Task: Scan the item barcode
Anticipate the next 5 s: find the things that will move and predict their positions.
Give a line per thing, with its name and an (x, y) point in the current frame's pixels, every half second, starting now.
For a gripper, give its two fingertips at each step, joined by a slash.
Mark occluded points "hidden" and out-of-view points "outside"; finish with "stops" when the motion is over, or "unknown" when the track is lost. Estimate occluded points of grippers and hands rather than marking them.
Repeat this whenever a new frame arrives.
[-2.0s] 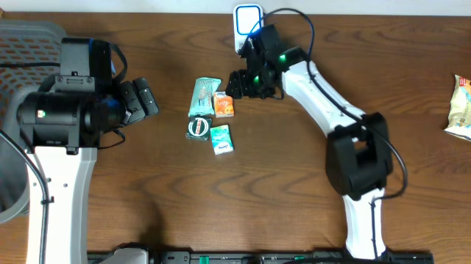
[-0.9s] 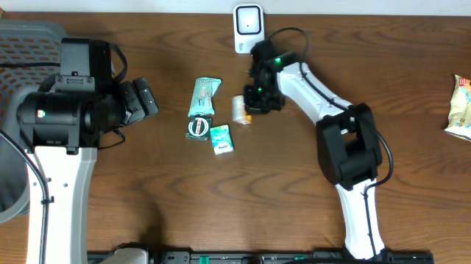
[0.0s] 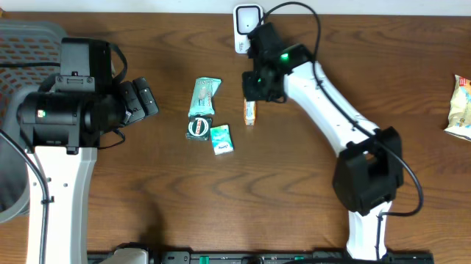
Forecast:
small orange tissue pack: (249, 111) (252, 111) (262, 111) (266, 111) (264, 112) (264, 99) (264, 80) (267, 89) (271, 102) stops
robot's right gripper: (245, 95)/(257, 94) (254, 111)/(264, 109) (271, 110)/(290, 108) (270, 102)/(284, 102) (267, 114)/(267, 114) (263, 97)/(263, 97) (266, 83)/(266, 83) (267, 93)/(267, 93) (273, 104)/(273, 104) stops

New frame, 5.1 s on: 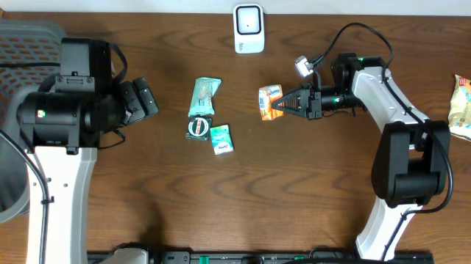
robot's right gripper: (272, 105)/(272, 105) (270, 108)/(270, 108) (289, 95)/(289, 95) (279, 42)/(279, 42) outside (254, 13)/(254, 13) (255, 19)/(255, 19) (255, 21)/(255, 21) (259, 20)/(259, 20) (336, 9)/(336, 9) (438, 69)/(438, 69)

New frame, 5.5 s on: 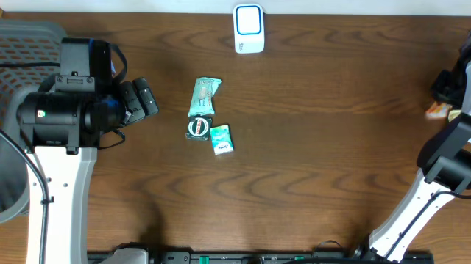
mint green wipes packet: (204, 97) (204, 97) (204, 97) (204, 97) (204, 97) (204, 97) (206, 97) (208, 98) (271, 112) (273, 113) hidden
robot's right gripper: (443, 103)/(453, 107) (419, 88)/(451, 108) (325, 66)/(349, 79) (253, 88)/(276, 85) (206, 82)/(230, 79) (199, 89)/(220, 89) (197, 90)/(215, 94) (212, 103)/(212, 103) (274, 110)/(288, 112) (265, 112)/(287, 110) (254, 121)/(280, 113)

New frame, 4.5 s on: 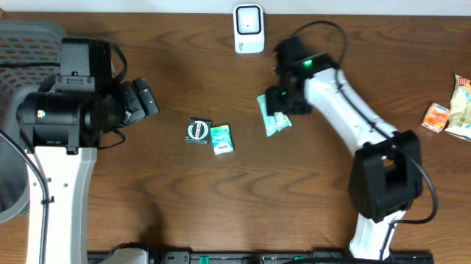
mint green wipes packet: (273, 113) hidden hidden hidden hidden hidden (275, 109) (283, 122) (287, 125) stops
robot's right gripper: (265, 112)/(287, 110) (254, 121)/(280, 113) (255, 120)/(278, 112) (258, 122)/(279, 113) (275, 121)/(281, 119) (273, 116)/(274, 116) (269, 121)/(270, 122) (290, 123)/(296, 129) (303, 121)/(314, 129) (295, 126)/(301, 131) (290, 139)/(290, 139)

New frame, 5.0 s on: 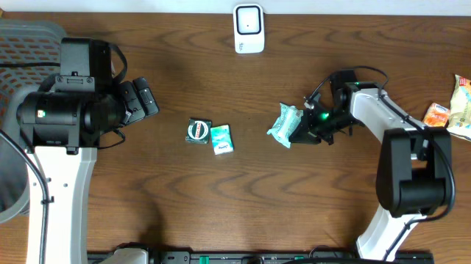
robot's right gripper: (290, 139)/(290, 139) (281, 116)/(281, 116) (265, 112)/(265, 112) (266, 114)/(266, 114) (282, 136)/(282, 136) (316, 115)/(320, 115) (301, 126)/(331, 136) (303, 127)/(321, 140) (304, 128)/(314, 141) (301, 123)/(310, 135) (301, 121)/(309, 133)

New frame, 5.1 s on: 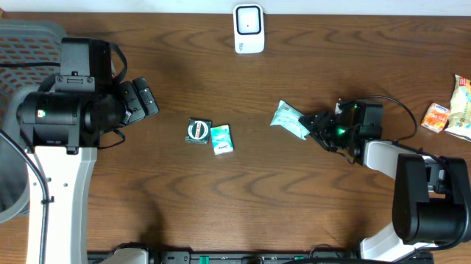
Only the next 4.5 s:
mint green wipes packet: (292, 120) (293, 112) (294, 103) (284, 85) (260, 92) (272, 96) (281, 98) (286, 99) (283, 101) (281, 103)
robot's right gripper: (300, 121)/(308, 132) (304, 127)/(304, 127) (307, 107)/(307, 107) (297, 92)/(297, 92) (276, 99)/(276, 99) (288, 104)/(288, 104) (298, 106)/(298, 106) (302, 108)/(302, 108) (298, 110)/(298, 110) (296, 110)/(296, 110)

